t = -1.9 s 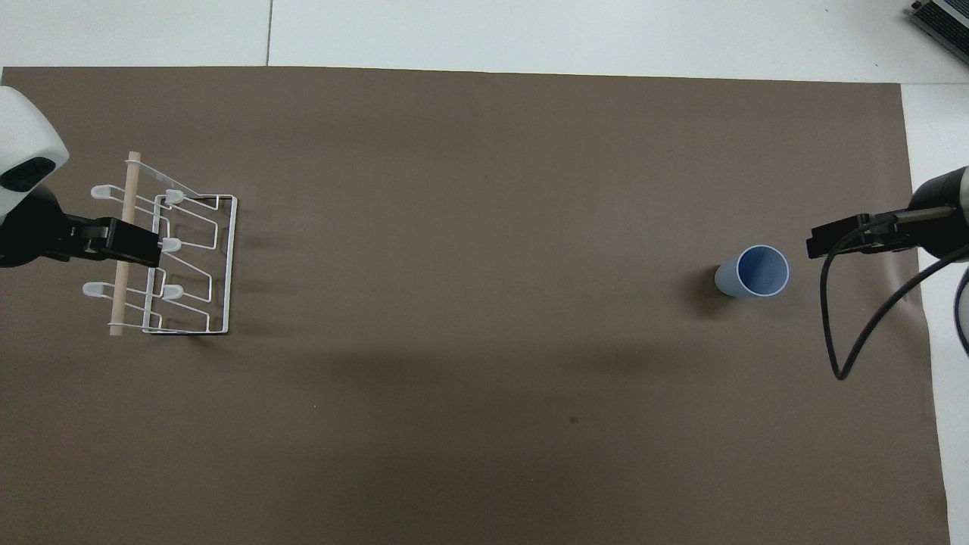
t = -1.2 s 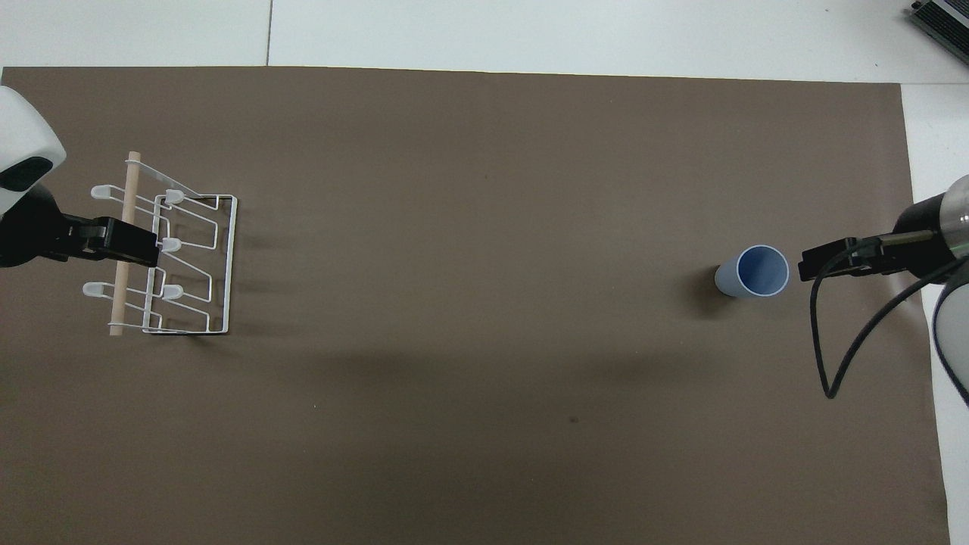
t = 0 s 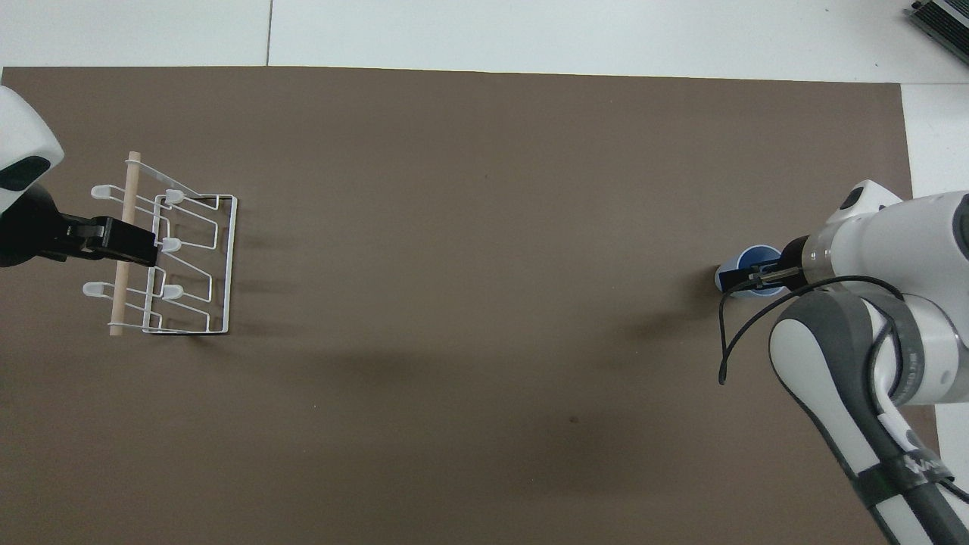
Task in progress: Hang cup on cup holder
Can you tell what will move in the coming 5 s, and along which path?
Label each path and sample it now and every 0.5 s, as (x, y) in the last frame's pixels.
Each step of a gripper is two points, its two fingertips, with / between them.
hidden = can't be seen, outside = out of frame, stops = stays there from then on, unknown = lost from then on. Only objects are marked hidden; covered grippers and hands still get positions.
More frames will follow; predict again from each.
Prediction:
blue plastic cup: (753, 272) (753, 272) (753, 272) (753, 274) (755, 276) (770, 264) (796, 237) (800, 231) (736, 252) (625, 281) (516, 306)
robot's left gripper: (147, 255)/(63, 251) (149, 256)/(65, 251) (151, 256)/(67, 251) (151, 256)/(67, 251) (151, 256)/(68, 251) (151, 256)/(68, 251) (144, 255)/(60, 251) (134, 254)/(50, 251) (142, 255)/(58, 251) (164, 262)/(87, 246) (247, 259)/(186, 211)
robot's right gripper: (786, 272)/(727, 283) (760, 275)/(706, 285) (754, 281)/(701, 291) (737, 285)/(716, 289) (737, 286)/(734, 286) (746, 278)/(743, 278) (776, 244)/(773, 244) (789, 238)/(785, 239) (712, 260)/(708, 260) (607, 291)/(604, 291) (505, 299)/(501, 298)

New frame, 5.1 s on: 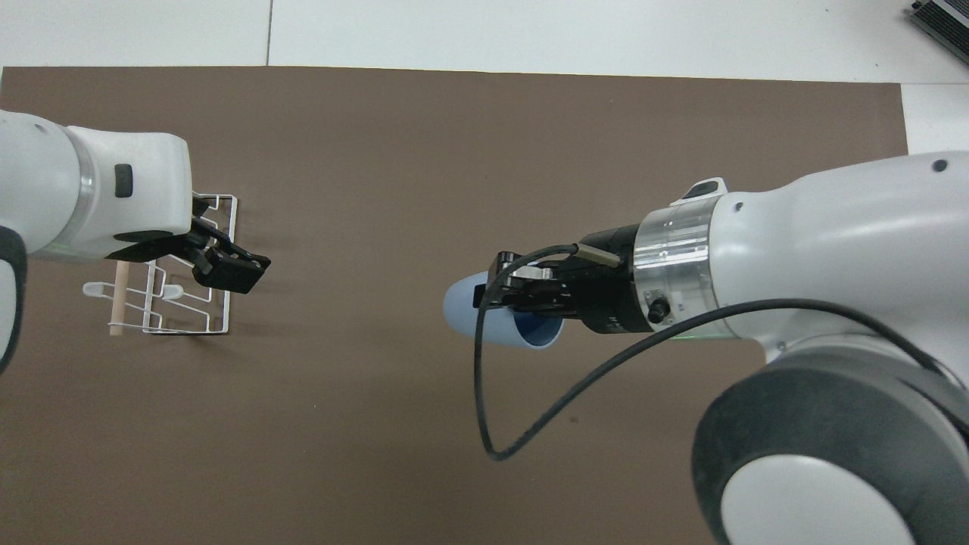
blue plastic cup: (504, 309) (438, 335) (397, 339) (394, 339) (394, 339) (395, 339) (396, 339) (399, 341) (399, 348) (353, 337) (257, 304)
robot's left gripper: (257, 263)/(199, 211) (294, 310)/(270, 239) (332, 341)/(322, 262) (369, 365)/(363, 283) (369, 374)/(363, 287) (383, 378)/(377, 289) (391, 371)/(387, 296) (393, 372)/(389, 299) (392, 376)/(389, 305) (352, 379)/(348, 311) (245, 339)/(234, 276)
robot's right gripper: (490, 300)/(486, 298) (415, 320)/(411, 319) (373, 321)/(369, 319) (372, 322)/(368, 320) (373, 322)/(368, 320) (373, 321)/(369, 319) (374, 322)/(370, 320) (383, 322)/(366, 313) (414, 327)/(358, 296) (415, 327)/(358, 296) (450, 313)/(390, 306)

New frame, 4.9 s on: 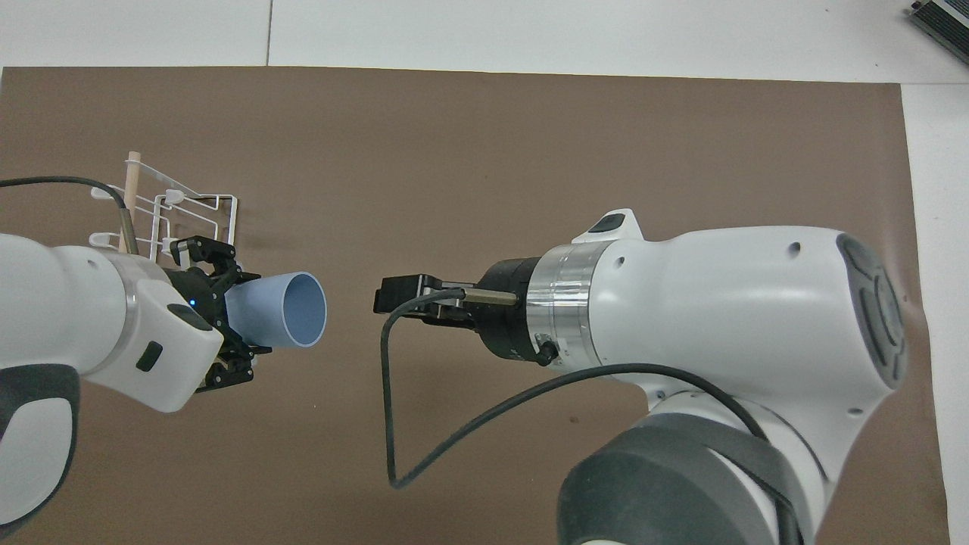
blue plastic cup: (276, 310) (173, 272) hidden hidden hidden (103, 157) (121, 181) (117, 173) stops
robot's left gripper: (266, 346)/(256, 283) (146, 305)/(132, 241) (60, 298)/(36, 236) outside (51, 219)/(37, 153) (99, 189)/(107, 128) (112, 210)/(125, 153) (108, 200)/(119, 145) stops
robot's right gripper: (436, 316)/(377, 302) (515, 288)/(457, 308) (675, 269)/(614, 299) (840, 258)/(768, 287) (849, 274)/(777, 298) (844, 274)/(771, 297) (858, 266)/(782, 290) (876, 272)/(797, 295) (853, 298)/(768, 308) (878, 287)/(794, 297) (877, 268)/(794, 279)

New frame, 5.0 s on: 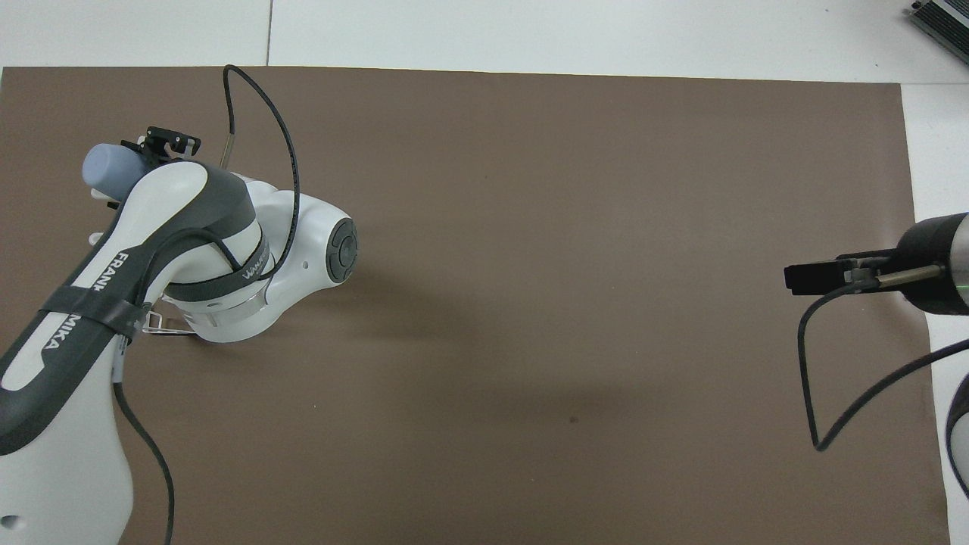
blue plastic cup: (120, 173) hidden hidden hidden (204, 207) stops
robot's left gripper: (113, 201)/(125, 147) (112, 203)/(130, 138) (89, 210)/(94, 140) (100, 250)/(80, 178) (114, 274)/(72, 214) (108, 294)/(40, 242) (55, 288)/outside (64, 282)/outside (56, 281)/outside (61, 287)/outside (68, 289)/outside
robot's right gripper: (877, 270)/(794, 280) (861, 237)/(781, 246) (843, 204)/(766, 212) (841, 186)/(766, 192) (841, 197)/(767, 202) (911, 207)/(834, 205) (921, 210)/(840, 209) (903, 221)/(822, 223) (885, 268)/(807, 272) (879, 289)/(802, 293) (870, 296)/(794, 302)

